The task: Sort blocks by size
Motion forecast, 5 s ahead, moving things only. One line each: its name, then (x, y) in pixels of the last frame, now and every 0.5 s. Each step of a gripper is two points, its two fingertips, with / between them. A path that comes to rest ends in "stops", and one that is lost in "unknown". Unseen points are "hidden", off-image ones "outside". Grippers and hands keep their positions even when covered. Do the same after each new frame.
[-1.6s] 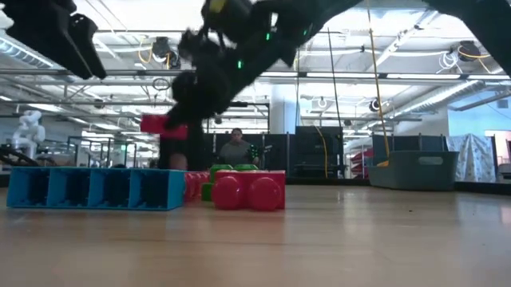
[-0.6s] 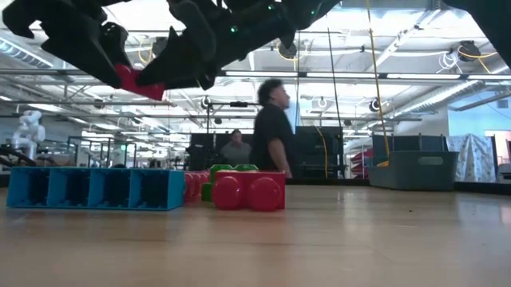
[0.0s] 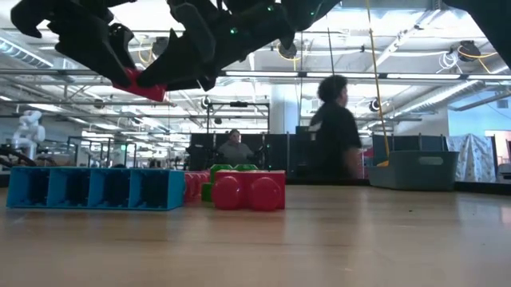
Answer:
small red block: (141, 83) (104, 70) (67, 58) (45, 50) hidden hidden hidden hidden hidden hidden hidden
robot's left gripper: (141, 85)/(130, 85) (132, 88)/(125, 87) (92, 77)/(82, 74) outside outside outside outside outside outside outside outside
robot's right gripper: (137, 79)/(143, 84) (135, 77)/(146, 86) (170, 112)/(182, 113) (213, 145)/(215, 142) (217, 154)/(217, 151) (227, 139)/(224, 137) (247, 180)/(236, 175) (247, 164)/(239, 159) (248, 169)/(241, 164) (253, 178)/(247, 176) (260, 176)/(259, 175)

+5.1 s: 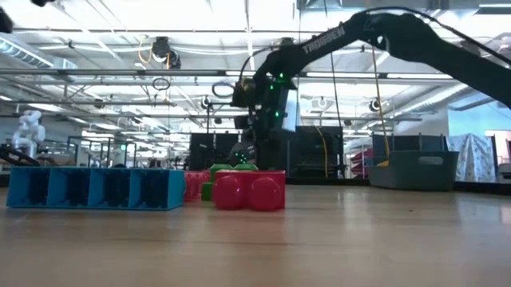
small green block: hidden hidden (196, 77) (176, 73) (159, 73) (155, 64) (153, 60) (127, 51) hidden hidden hidden
robot's left gripper: outside (67, 60)/(58, 51) (101, 55)/(100, 51) (118, 69)/(117, 71) (140, 66)/(134, 73) (154, 68)/(147, 71) (152, 70)/(149, 70) (130, 73)/(123, 71) (19, 66)/outside outside outside
robot's right gripper: (260, 170)/(258, 170) (237, 113)/(235, 113) (198, 73)/(197, 72) (181, 71)/(182, 69) (163, 69)/(165, 67) (159, 59)/(161, 57) (157, 57)/(161, 55) (193, 79)/(202, 71) (208, 104)/(220, 100) (241, 164)/(256, 154) (237, 144)/(256, 137)

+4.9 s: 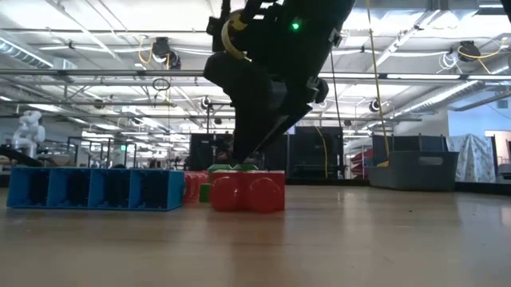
red two-stud block: (248, 192) (245, 184) (242, 176) (251, 185) (238, 183) (181, 135) (136, 86) (120, 62) (120, 60) (126, 68) (87, 48)
robot's left gripper: outside outside outside outside outside (44, 52)/outside (85, 51)/(43, 31) (118, 67)/(78, 46) (125, 78)/(103, 68) (116, 84)/(105, 80) (95, 67)/(82, 61)
robot's right gripper: (237, 156)/(256, 148) (246, 111)/(261, 112) (257, 184)/(269, 176) (259, 201)/(267, 190) (257, 197)/(262, 192) (177, 137)/(187, 138) (131, 79)/(144, 85) (120, 61)/(134, 69) (120, 62)/(134, 70) (146, 83)/(166, 88) (212, 137)/(229, 134)

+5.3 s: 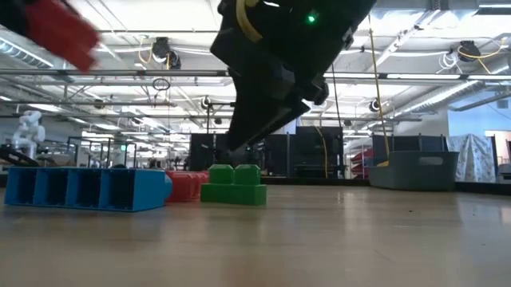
green two-stud block: (233, 186) (235, 186) (235, 186) (233, 187) (213, 160) (180, 113) (147, 61) (139, 46) (139, 44) (137, 46) (127, 47)
robot's left gripper: (45, 49)/(26, 38) outside outside outside outside outside (76, 56)/(25, 32) (142, 63)/(102, 50) (146, 73)/(107, 59) (142, 77)/(128, 71) (130, 66)/(117, 58)
robot's right gripper: (229, 146)/(246, 142) (243, 178)/(261, 173) (239, 201)/(256, 196) (228, 202)/(241, 200) (218, 184)/(230, 184) (170, 113)/(183, 118) (140, 64)/(155, 74) (134, 54)/(149, 65) (133, 51)/(148, 62) (135, 55)/(150, 65) (142, 70)/(162, 82)

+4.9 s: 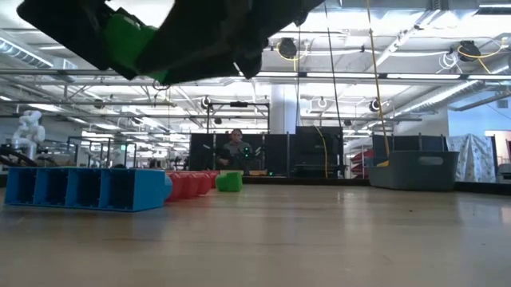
green two-stud block: (136, 49) (92, 38) (49, 28) hidden hidden hidden hidden hidden hidden hidden hidden
long green block: (229, 182) (229, 182) (229, 182) (229, 182) (229, 182) (229, 182) (231, 182) (242, 182) (253, 182) stops
robot's left gripper: (130, 76)/(116, 70) (120, 47)/(109, 38) (49, 50)/(32, 39) outside outside outside outside outside outside outside (135, 95)/(137, 91)
robot's right gripper: (139, 65)/(159, 77) (145, 76)/(165, 87) (173, 118)/(189, 120) (203, 148)/(212, 148) (200, 151)/(203, 148) (211, 175)/(210, 171) (198, 162)/(197, 158) (199, 165)/(198, 162) (233, 174)/(226, 174) (240, 147)/(236, 149) (248, 97)/(248, 102)

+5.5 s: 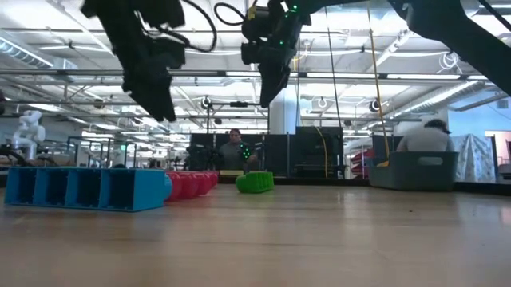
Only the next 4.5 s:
red studded block: hidden hidden hidden hidden hidden hidden hidden (156, 168) (140, 166) (131, 165)
robot's left gripper: (163, 122)/(171, 120) (173, 143)/(182, 143) (178, 144)/(185, 142) (182, 149)/(190, 146) (169, 177)/(179, 180) (172, 187)/(178, 188) (171, 176)/(175, 177) (132, 141)/(134, 140) (62, 111)/(63, 106) (100, 109)/(103, 108)
robot's right gripper: (261, 105)/(263, 107) (275, 76)/(277, 80) (291, 51)/(294, 55) (303, 86)/(306, 90) (300, 111)/(303, 115) (299, 109)/(302, 114) (295, 104)/(298, 110) (278, 123)/(280, 126) (257, 137)/(259, 139) (237, 146)/(240, 147)

